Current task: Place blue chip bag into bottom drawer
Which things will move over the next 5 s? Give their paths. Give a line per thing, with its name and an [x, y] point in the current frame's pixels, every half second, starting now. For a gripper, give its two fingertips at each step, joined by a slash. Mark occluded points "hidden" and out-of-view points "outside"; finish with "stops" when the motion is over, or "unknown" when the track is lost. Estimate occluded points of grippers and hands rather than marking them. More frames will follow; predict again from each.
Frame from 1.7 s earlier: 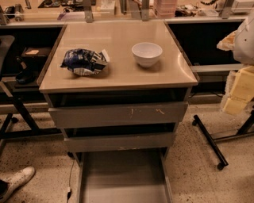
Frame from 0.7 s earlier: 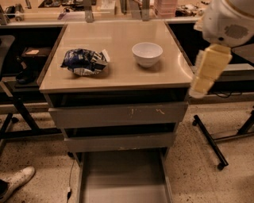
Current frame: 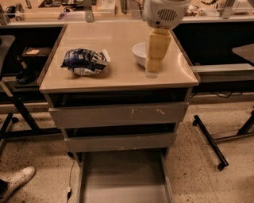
robot gripper: [152, 76]/[153, 15] [144, 74]/[145, 15] [127, 68]/[127, 14] [118, 64]/[118, 14] [108, 60]/[108, 15] [103, 61]/[105, 20] [99, 61]/[102, 23] [95, 63]/[99, 27] [91, 68]/[95, 35] [86, 74]/[91, 44] [85, 75]/[89, 51]

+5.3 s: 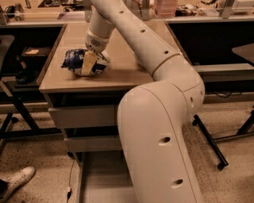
blue chip bag: [85, 62] [85, 62] [86, 62] [90, 64] [98, 72] [105, 83] [114, 101] [116, 107] [119, 121] [123, 139] [124, 146]
robot gripper: [85, 74]/[88, 56] [85, 72]/[87, 64] [86, 72]/[88, 66] [90, 75]/[91, 69] [98, 85]/[99, 78] [105, 97]/[106, 90] [113, 115]/[114, 107] [114, 121]/[116, 113] [118, 134]/[118, 127] [121, 152]/[122, 145] [122, 157]/[122, 151]

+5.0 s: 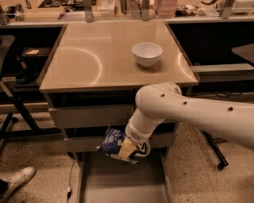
blue chip bag: [124, 146] [126, 157] [127, 166] [127, 169] [126, 172] [125, 176] [124, 178] [122, 180] [118, 180] stops
robot gripper: [122, 157]/[122, 151] [123, 167]/[123, 161] [124, 175]/[123, 170] [124, 178]/[123, 172] [123, 180]/[122, 175] [122, 183]/[122, 178] [121, 185]/[121, 180] [118, 186]/[118, 181] [115, 185]/[115, 180] stops

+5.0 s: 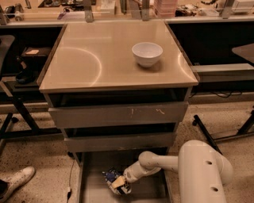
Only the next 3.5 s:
blue chip bag: [117, 182] [117, 182] [119, 184] [118, 186] [117, 188] stops
robot gripper: [114, 186]/[113, 181] [114, 186]/[113, 180] [114, 186]/[112, 177] [116, 182]/[115, 174] [119, 178]/[118, 172] [123, 173]/[124, 169] [132, 167]/[133, 163] [130, 166]/[131, 163]

